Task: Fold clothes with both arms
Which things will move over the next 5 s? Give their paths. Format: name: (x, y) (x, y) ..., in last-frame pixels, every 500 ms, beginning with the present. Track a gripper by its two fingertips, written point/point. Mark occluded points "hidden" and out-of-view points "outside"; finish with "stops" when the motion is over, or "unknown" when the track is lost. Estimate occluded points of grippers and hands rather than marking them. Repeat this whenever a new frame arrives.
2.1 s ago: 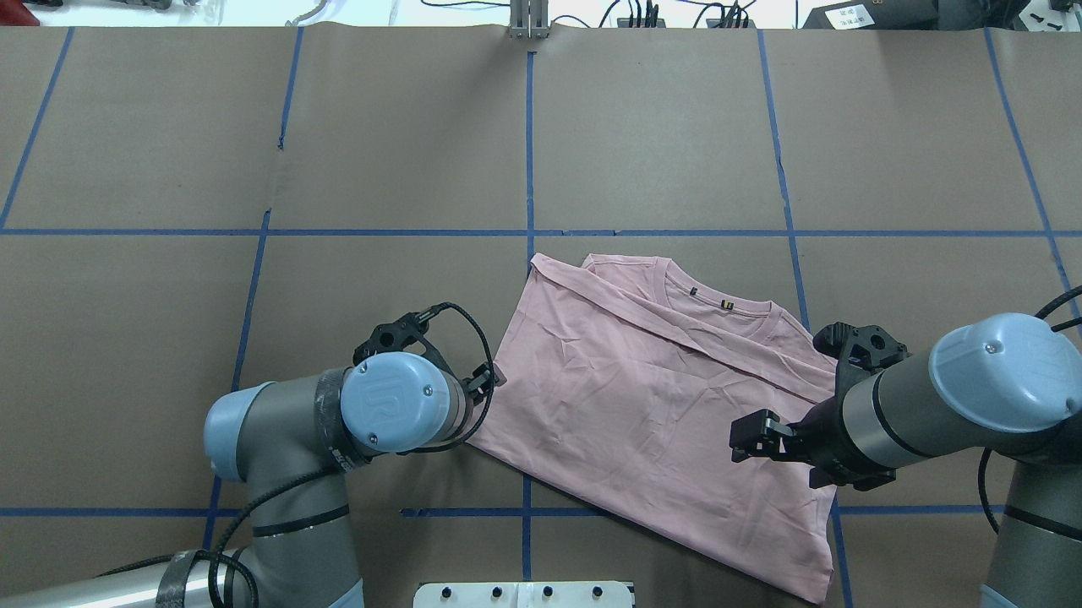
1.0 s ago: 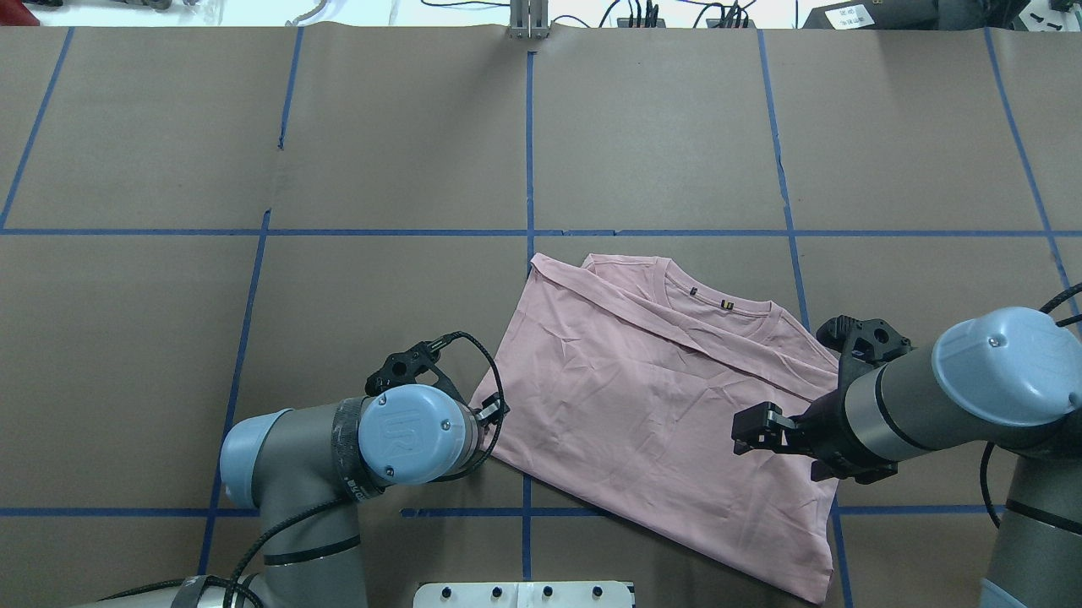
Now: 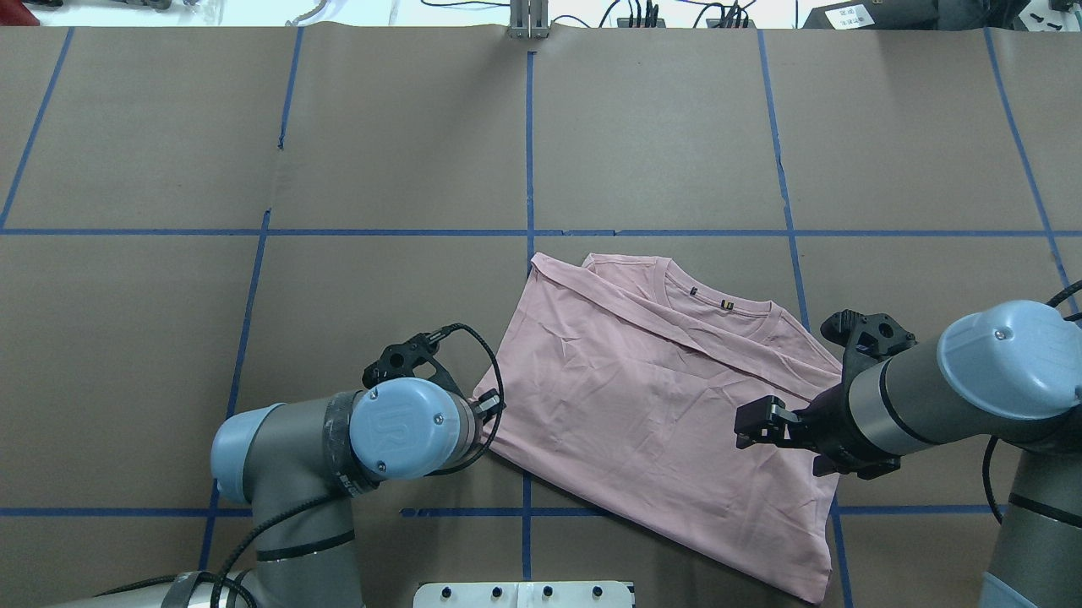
pink shirt: (671, 405) (631, 384) (602, 367) (566, 319) (551, 299) (546, 293) stops
robot's left gripper: (461, 406)/(461, 406) (431, 327)/(432, 327) (423, 239)/(424, 239) (442, 157)/(442, 157) (444, 136)/(445, 136) (433, 130)/(444, 127) (415, 162)/(468, 145) (409, 271)/(463, 241) (408, 410)/(461, 369) (414, 450)/(466, 408) (419, 449)/(463, 413)
robot's right gripper: (742, 439)/(812, 464) (742, 422)/(811, 449) (720, 396)/(789, 424) (717, 385)/(785, 413) (706, 372)/(773, 401) (689, 356)/(754, 384) (673, 342)/(737, 371) (664, 336)/(727, 363) stops

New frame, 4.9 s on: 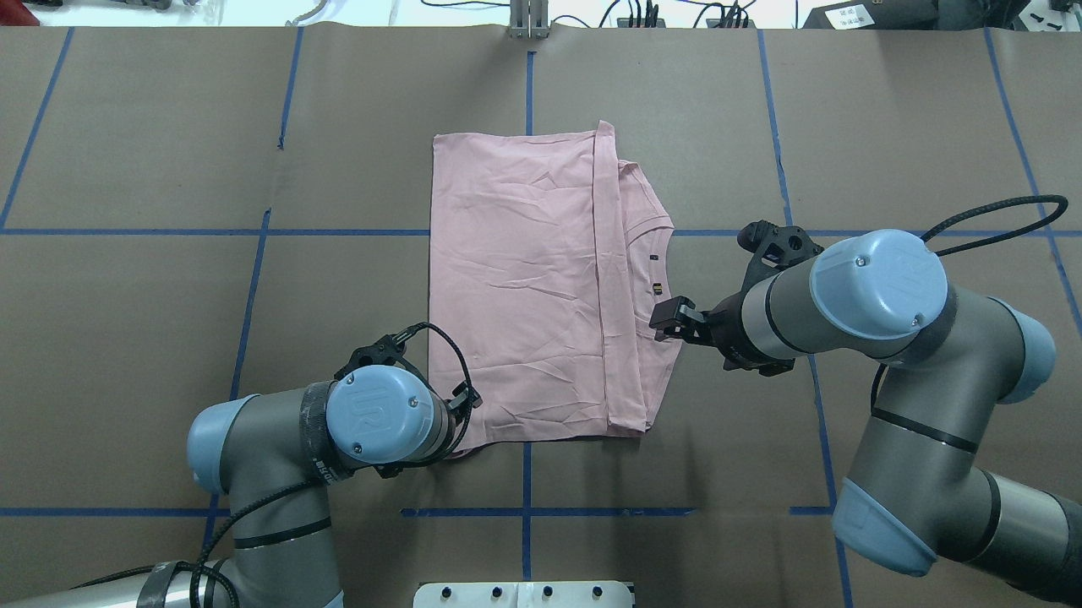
robot's left gripper: (418, 450)/(463, 412) (420, 450)/(462, 415) (430, 453)/(459, 430) (448, 447)/(450, 446) (447, 442)/(448, 441) (449, 434)/(450, 433) stops
robot's right gripper: (661, 335)/(724, 361) (662, 334)/(725, 361) (663, 335)/(726, 361) (663, 335)/(726, 361) (651, 359)/(712, 389) (634, 402)/(691, 434) (621, 406)/(676, 438) (621, 405)/(675, 437) (628, 403)/(678, 433) (629, 405)/(679, 435) (619, 403)/(668, 432)

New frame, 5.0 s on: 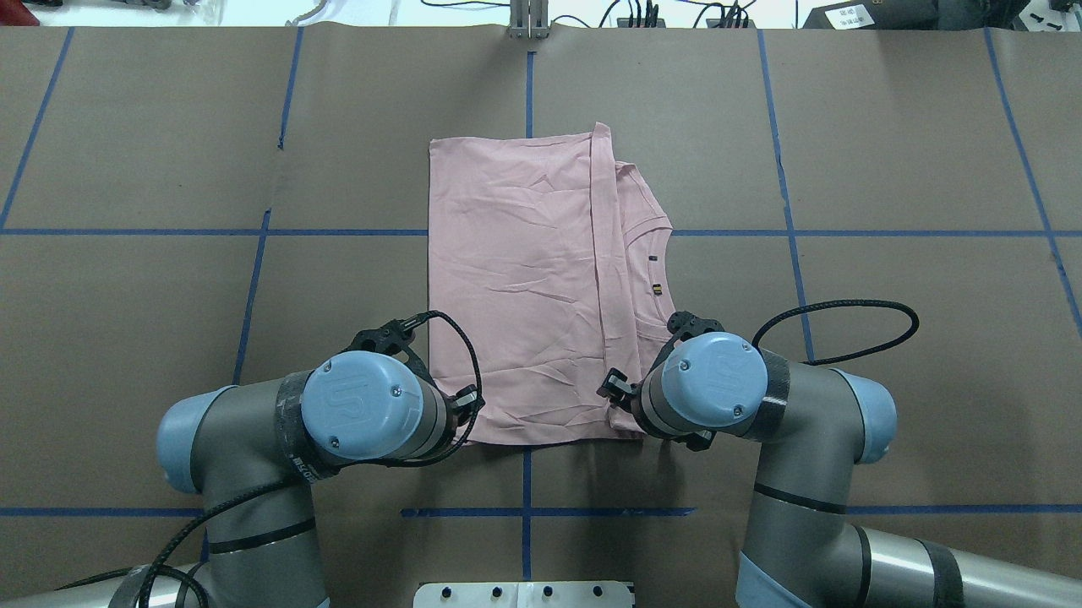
pink shirt: (541, 291) (541, 291) (541, 291) (543, 293) (544, 295) (536, 317) (521, 355) (519, 361) (520, 332) (519, 315) (517, 297)
robot's left gripper: (448, 428)/(449, 428) (448, 428)/(450, 428) (448, 429)/(450, 428) (448, 429)/(449, 428) (448, 429)/(449, 428) (437, 465)/(438, 464) (418, 543)/(419, 542) (417, 501)/(419, 500) (409, 388)/(410, 387) (417, 346)/(419, 345) (407, 297)/(408, 296)
robot's right gripper: (619, 403)/(668, 432) (621, 401)/(670, 430) (627, 403)/(671, 429) (646, 416)/(650, 418) (644, 414)/(647, 416) (641, 417)/(643, 418) (637, 460)/(640, 462) (630, 453)/(633, 454) (613, 359)/(616, 360) (596, 300)/(599, 301) (598, 264)/(601, 265)

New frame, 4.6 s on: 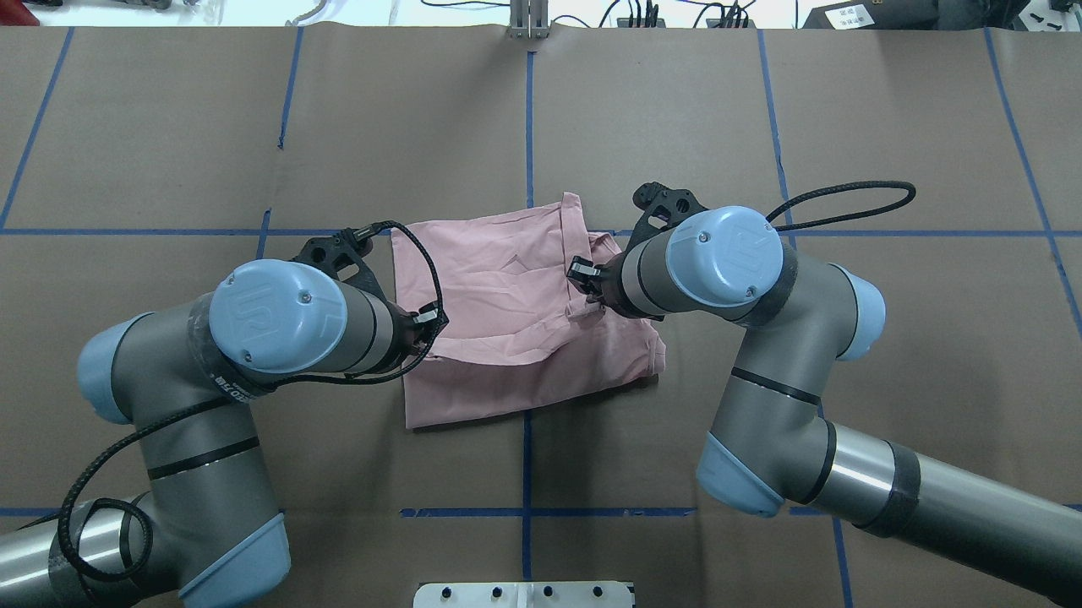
pink shirt: (519, 314) (517, 293) (516, 279) stops
robot's left gripper: (418, 343)/(419, 342) (403, 277)/(405, 276) (374, 197)/(405, 181) (337, 171)/(393, 144) (212, 125)/(279, 107) outside/(75, 94) outside outside outside outside outside
robot's right gripper: (594, 297)/(597, 298) (598, 247)/(600, 248) (563, 138)/(589, 154) (578, 94)/(631, 124) (750, 56)/(812, 79) (1013, 121)/outside outside outside outside outside outside

